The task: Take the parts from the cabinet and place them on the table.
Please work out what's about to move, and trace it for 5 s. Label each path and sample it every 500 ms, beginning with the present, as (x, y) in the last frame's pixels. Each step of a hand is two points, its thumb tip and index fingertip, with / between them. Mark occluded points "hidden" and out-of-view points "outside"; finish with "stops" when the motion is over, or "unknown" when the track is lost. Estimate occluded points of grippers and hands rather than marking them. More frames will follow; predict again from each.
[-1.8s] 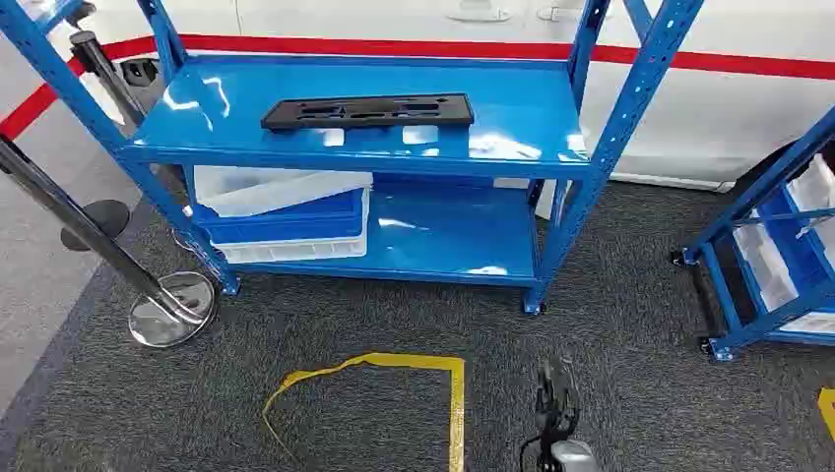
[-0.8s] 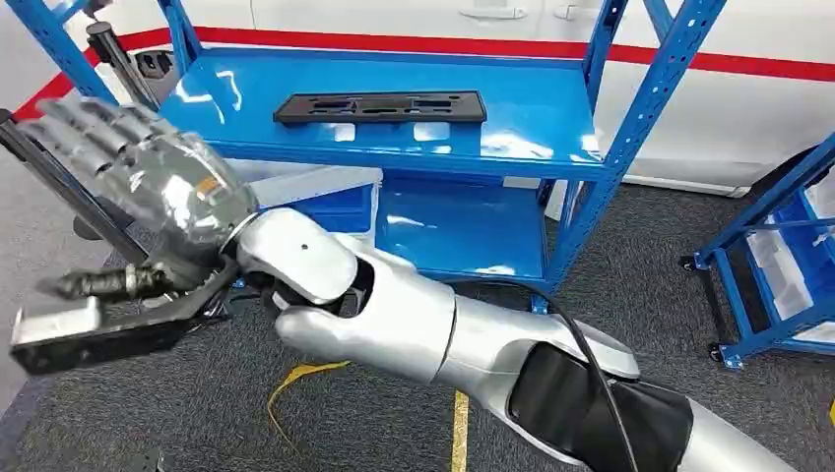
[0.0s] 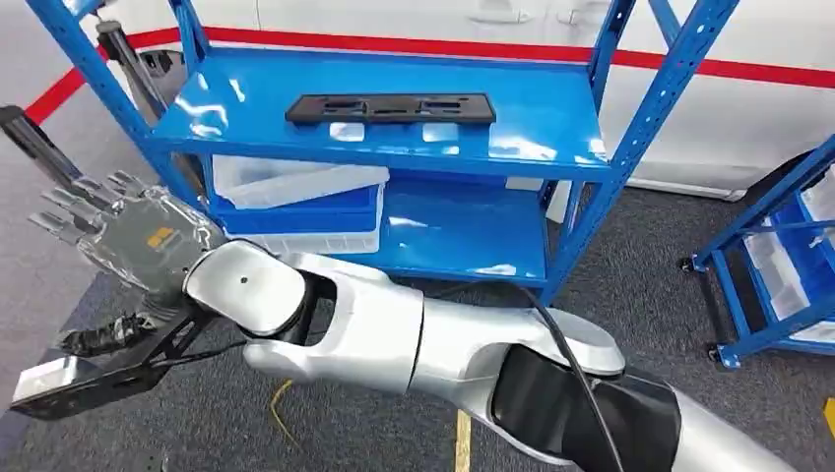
black plastic license plate holder: (391, 108) (402, 106) (397, 107) (400, 108) (401, 109) (398, 115) (404, 124) (396, 129) (400, 137) (397, 146) (397, 155)
right robot hand: (54, 344)/(29, 216) (99, 317)/(82, 209) (147, 278)/(141, 185) (176, 265)/(172, 176) (206, 249)/(205, 163) (238, 222)/(242, 139) (267, 210)/(275, 132) (284, 208)/(291, 135) (302, 211)/(313, 144) (317, 204)/(330, 141) (333, 208)/(342, 148)

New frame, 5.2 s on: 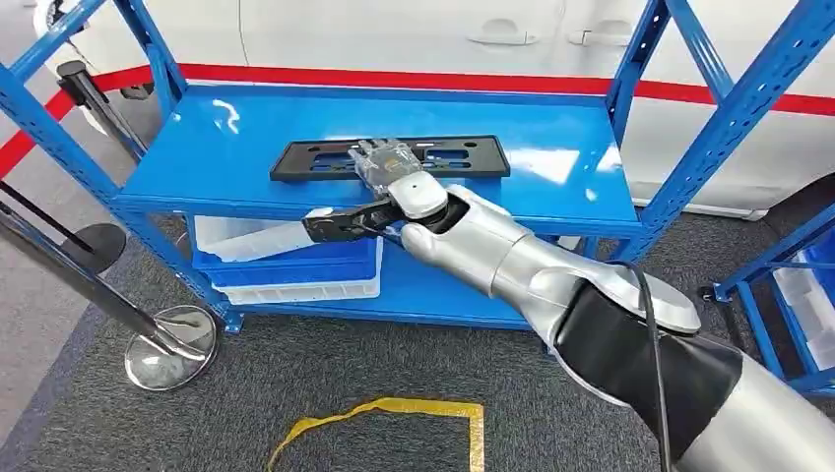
black plastic license plate holder: (390, 158) (410, 169) (389, 180) (406, 193) (394, 203) (400, 212) (408, 220) (396, 216) (323, 169) (217, 153) (114, 164)
right robot hand: (343, 209)/(350, 151) (352, 215)/(355, 160) (361, 215)/(361, 160) (365, 225)/(362, 175) (373, 229)/(370, 185) (386, 235)/(383, 204) (397, 239)/(394, 216) (388, 231)/(384, 205) (325, 196)/(315, 163) (221, 202)/(200, 159) (114, 236)/(86, 185)

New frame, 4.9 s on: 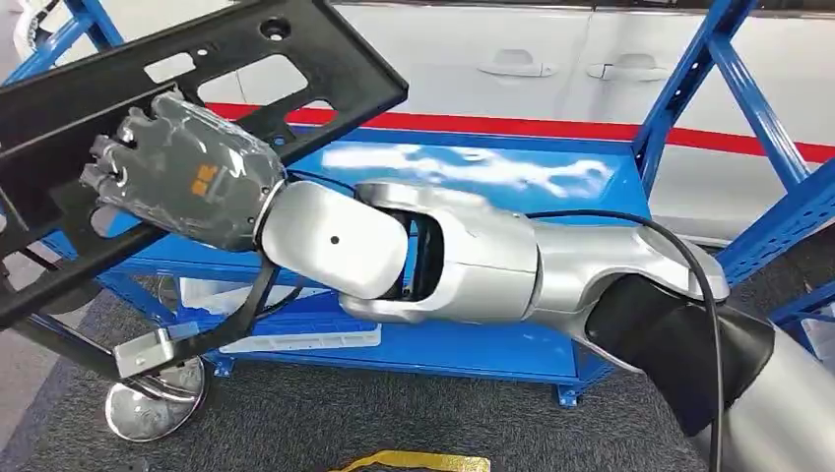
black plastic license plate holder: (115, 156) (112, 194) (125, 192) (142, 164) (154, 162) (162, 160) (162, 158) (162, 159) (160, 161) (153, 158) (144, 153)
right robot hand: (115, 229)/(85, 177) (112, 263)/(91, 216) (129, 256)/(110, 209) (142, 220)/(119, 177) (156, 215)/(134, 173) (164, 213)/(143, 171) (162, 212)/(142, 170) (163, 212)/(143, 171) (163, 213)/(145, 171) (155, 209)/(138, 168) (144, 204)/(126, 162)

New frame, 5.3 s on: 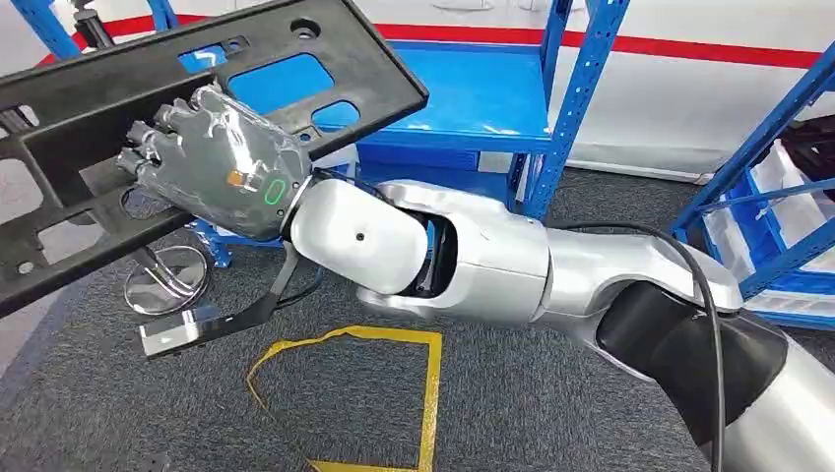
black plastic license plate holder: (138, 150) (153, 155) (159, 162) (195, 132) (241, 93) (286, 53) (332, 16) (338, 9) (354, 8) (381, 2) (387, 0)
right robot hand: (137, 201)/(119, 159) (156, 200)/(141, 159) (162, 206)/(148, 166) (192, 170)/(178, 131) (231, 124)/(215, 85) (269, 78)/(252, 39) (317, 42)/(300, 9) (324, 34)/(307, 2) outside outside outside

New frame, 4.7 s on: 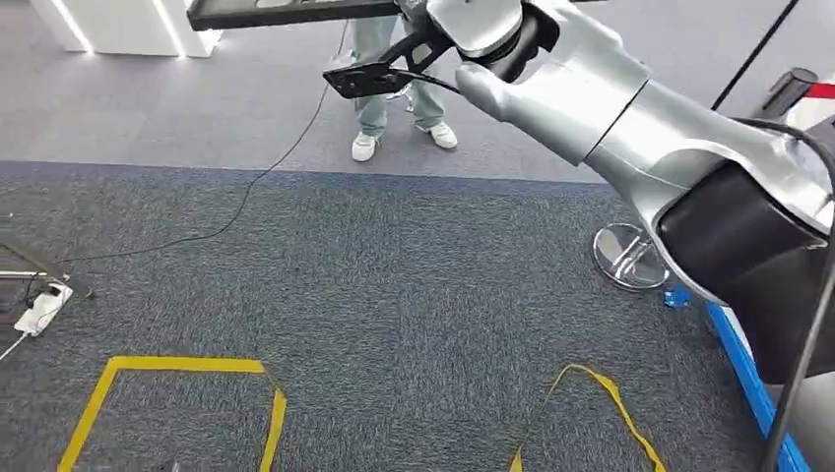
black plastic license plate holder: (391, 0) (384, 0) (376, 0) (364, 0) (363, 0) (342, 2) (327, 4) (337, 4) (334, 12) (346, 5) (345, 11)
right robot hand: outside outside outside outside (357, 17)/(341, 0) (340, 18)/(323, 0) (328, 18)/(311, 0) (335, 20)/(318, 0) (330, 31)/(314, 3) (338, 26)/(322, 0) (337, 31)/(321, 4)
human hand: outside outside (664, 16)/(678, 25) (772, 36)/(787, 51) outside outside outside outside outside outside outside

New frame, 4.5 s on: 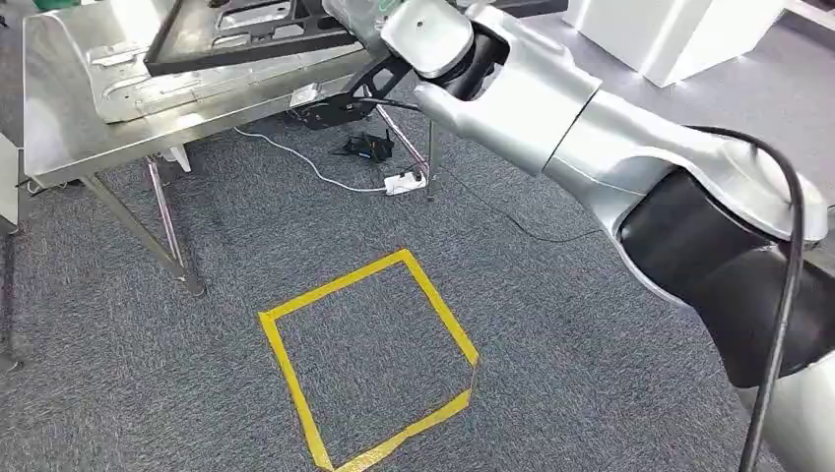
black plastic license plate holder: (346, 5) (345, 11) (345, 16) (344, 23) (340, 26) (336, 29) (335, 34) (335, 38) (347, 37) (347, 42) (351, 44)
right robot hand: (338, 26)/(322, 0) (337, 31)/(321, 4) (336, 36)/(320, 7) (334, 42)/(318, 13) (330, 44)/(314, 14) (326, 46)/(310, 16) (324, 51)/(308, 20) (322, 55)/(307, 24) (333, 54)/(318, 26) (332, 59)/(317, 31) (336, 61)/(321, 35)

